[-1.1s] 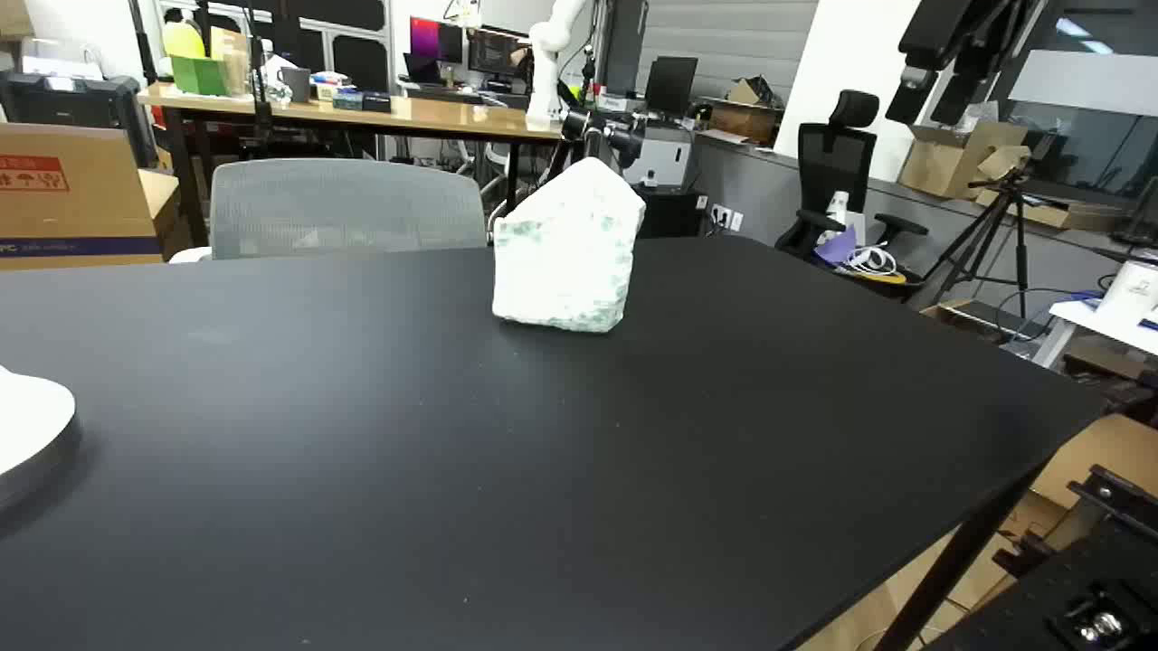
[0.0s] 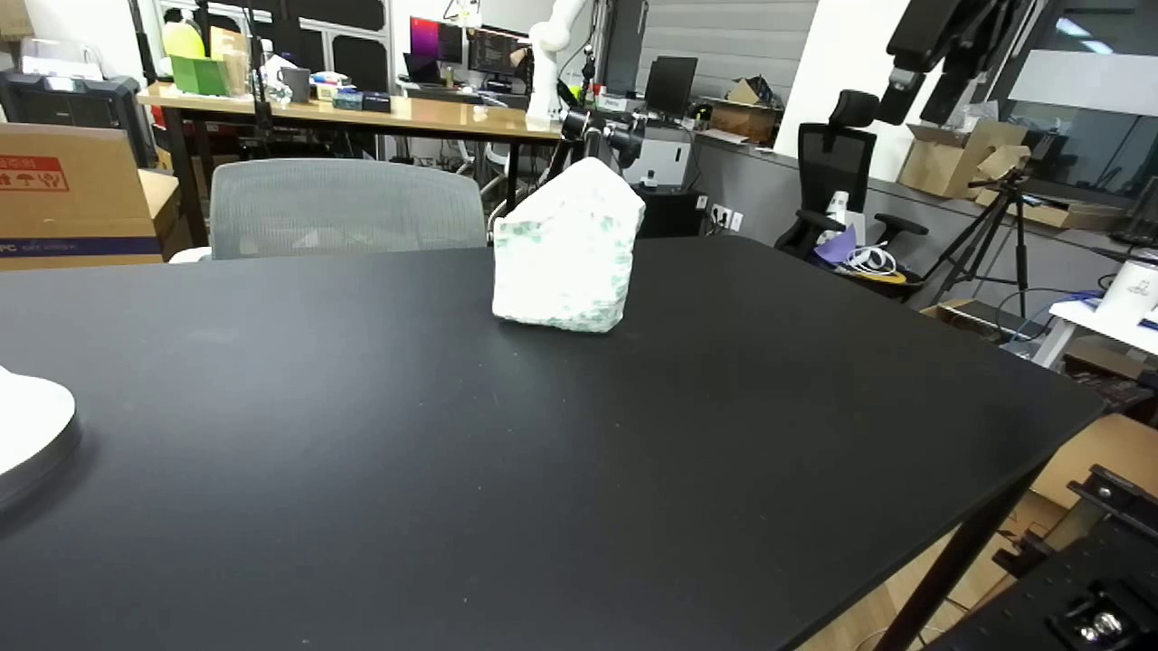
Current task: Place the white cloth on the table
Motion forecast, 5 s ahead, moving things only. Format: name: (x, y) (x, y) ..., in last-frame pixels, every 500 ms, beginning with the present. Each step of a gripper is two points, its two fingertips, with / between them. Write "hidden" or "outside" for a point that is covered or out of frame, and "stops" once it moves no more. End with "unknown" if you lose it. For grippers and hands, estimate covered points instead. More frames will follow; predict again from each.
white cloth with green pattern: (566, 253) (566, 253) (566, 253) (566, 253) (559, 270) (549, 296) (539, 322) (540, 351) (546, 358) (553, 358) (557, 373)
black robot gripper: (888, 119)/(932, 123) (770, 160)/(820, 159) (652, 201)/(708, 194) (608, 213)/(656, 196) (586, 233)/(622, 215) (569, 259)/(592, 245) (552, 286)/(561, 275) (575, 321)/(582, 309) (592, 329)/(599, 317) (585, 314)/(610, 302) (566, 302)/(624, 289)

